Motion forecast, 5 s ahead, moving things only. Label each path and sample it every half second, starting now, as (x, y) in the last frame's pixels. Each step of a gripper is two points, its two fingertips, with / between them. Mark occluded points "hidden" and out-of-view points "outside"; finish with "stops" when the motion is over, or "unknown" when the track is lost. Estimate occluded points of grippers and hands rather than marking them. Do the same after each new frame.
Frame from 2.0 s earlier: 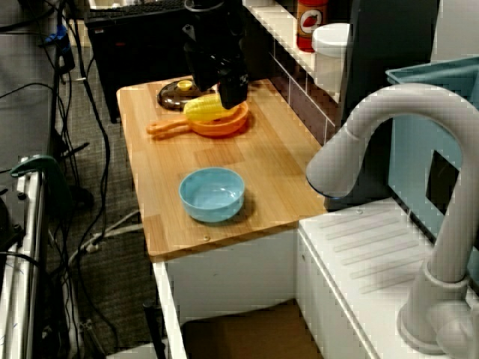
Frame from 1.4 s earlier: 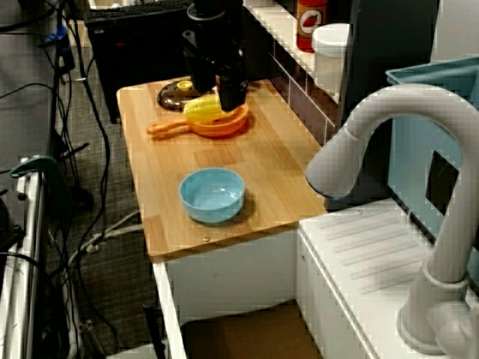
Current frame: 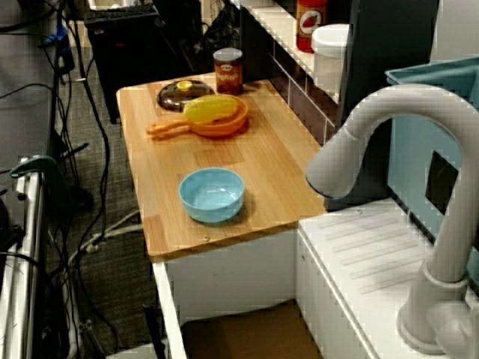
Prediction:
yellow corn cob: (211, 108) (211, 108) (211, 108) (211, 108) (211, 108) (211, 108) (211, 108) (208, 108) (203, 107) (187, 66) (188, 58)
black robot gripper: (198, 69)/(178, 58) (213, 76)/(190, 69) (225, 95)/(201, 87) (221, 107)/(198, 95) (216, 107)/(193, 95) (216, 109)/(193, 97) (217, 115)/(195, 102) (213, 117)/(197, 105) (208, 117)/(192, 104) (191, 74)/(176, 63) (191, 65)/(177, 55)

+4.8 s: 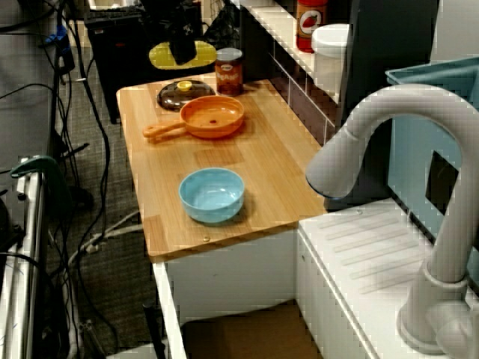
yellow corn cob: (183, 55) (196, 62) (209, 80) (216, 117) (206, 139) (194, 155) (187, 166) (190, 170) (195, 174) (200, 177) (204, 180)
black robot gripper: (186, 62)/(171, 52) (199, 70)/(184, 59) (211, 89)/(197, 76) (216, 130)/(202, 112) (205, 154)/(192, 134) (190, 170)/(179, 149) (183, 182)/(173, 160) (186, 186)/(176, 164) (195, 189)/(184, 167) (202, 191)/(189, 168) (205, 182)/(187, 155)

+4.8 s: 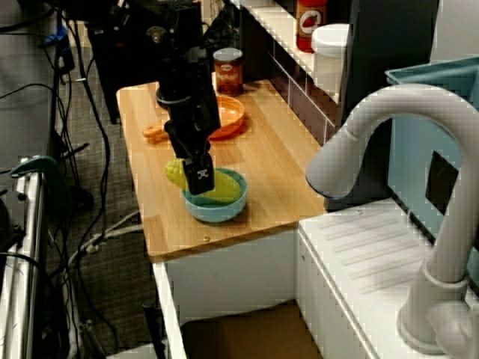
black robot gripper: (201, 192)/(185, 162) (210, 166)/(191, 144) (211, 142)/(191, 125) (202, 121)/(183, 107) (188, 116)/(171, 102) (175, 115)/(160, 101) (164, 120)/(151, 103) (162, 123)/(148, 109) (163, 126)/(148, 115) (162, 131)/(147, 119) (162, 136)/(147, 123)

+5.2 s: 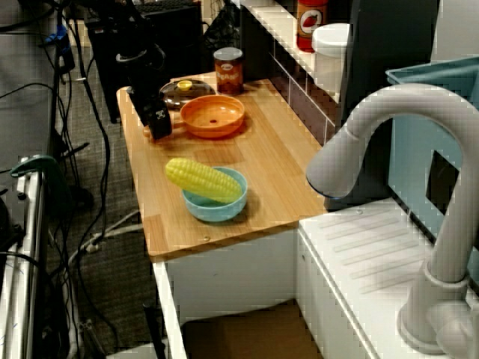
orange frying pan: (204, 119) (202, 118) (201, 117) (205, 109) (211, 97) (215, 89) (215, 89) (215, 90) (213, 96) (212, 101) (213, 105)
black robot gripper: (162, 138)/(147, 125) (160, 138)/(148, 126) (158, 139)/(149, 127) (161, 132)/(152, 121) (166, 119)/(157, 109) (170, 117)/(161, 107) (170, 120)/(161, 110) (170, 125)/(161, 114) (168, 131)/(160, 121) (165, 133)/(157, 122) (162, 128)/(154, 117)

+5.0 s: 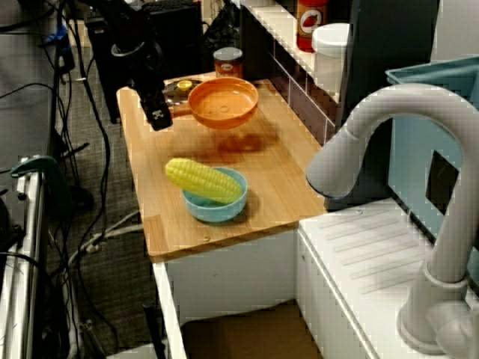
orange frying pan: (213, 105) (213, 97) (211, 91) (210, 82) (210, 72) (210, 61) (211, 46) (214, 46) (221, 55) (225, 67) (217, 50)
black robot gripper: (162, 128)/(154, 117) (162, 122)/(154, 111) (159, 116)/(150, 105) (157, 107)/(149, 96) (156, 97)/(148, 87) (155, 86)/(148, 76) (155, 73)/(147, 63) (154, 72)/(147, 62) (155, 79)/(148, 68) (155, 90)/(149, 78) (144, 80)/(138, 67)

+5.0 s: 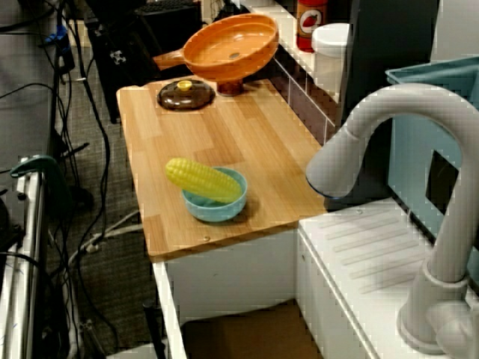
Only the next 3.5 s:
orange frying pan: (217, 50) (217, 46) (217, 43) (221, 50) (221, 51) (216, 41) (209, 26) (202, 11)
black robot gripper: (144, 80)/(138, 67) (148, 80)/(142, 68) (152, 81)/(146, 68) (157, 82)/(151, 70) (160, 78)/(152, 67) (156, 65)/(149, 55) (150, 48)/(144, 39) (144, 31)/(139, 22)

